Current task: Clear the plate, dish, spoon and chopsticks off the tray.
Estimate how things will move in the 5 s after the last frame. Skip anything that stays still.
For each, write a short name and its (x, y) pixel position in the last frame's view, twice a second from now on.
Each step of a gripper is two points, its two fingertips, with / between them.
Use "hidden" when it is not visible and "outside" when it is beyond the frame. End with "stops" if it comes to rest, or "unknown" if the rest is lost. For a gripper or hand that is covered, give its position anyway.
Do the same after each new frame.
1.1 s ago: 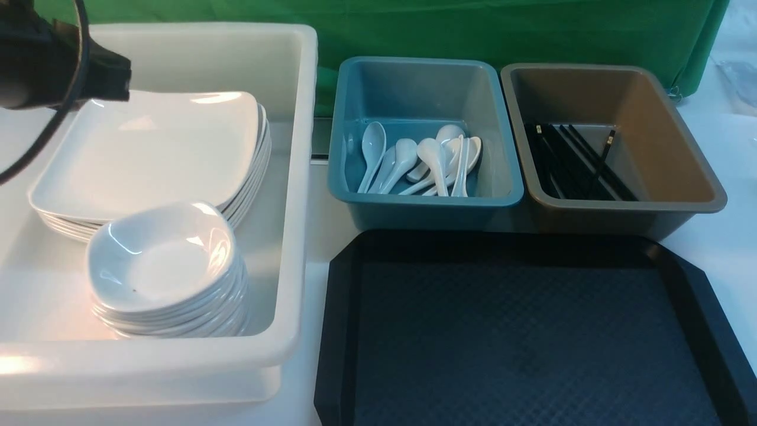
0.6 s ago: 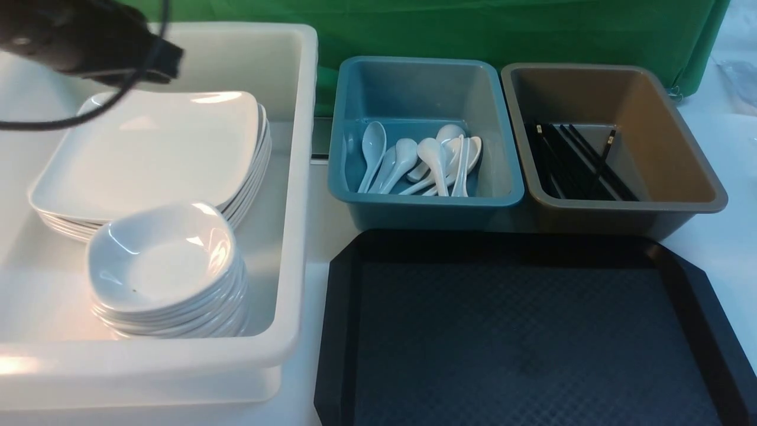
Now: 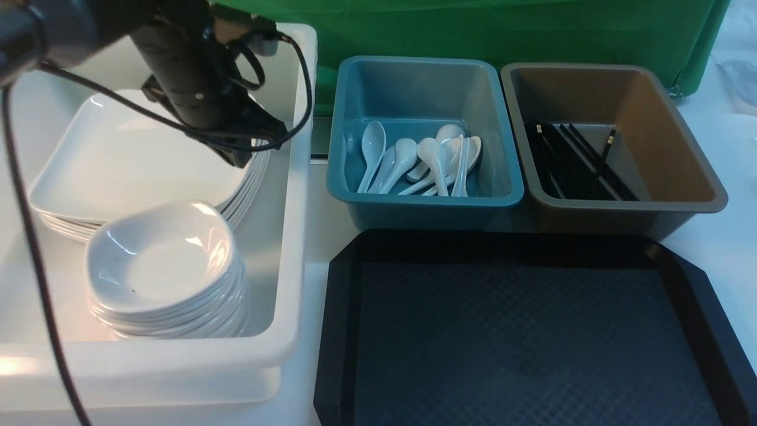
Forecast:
robot's left gripper: (248, 161)/(248, 161) (255, 190)/(256, 190) (248, 184)/(249, 184) (230, 62)/(231, 62) (82, 137)/(84, 138) (19, 273)/(20, 273) (7, 250)/(9, 251) outside outside outside outside

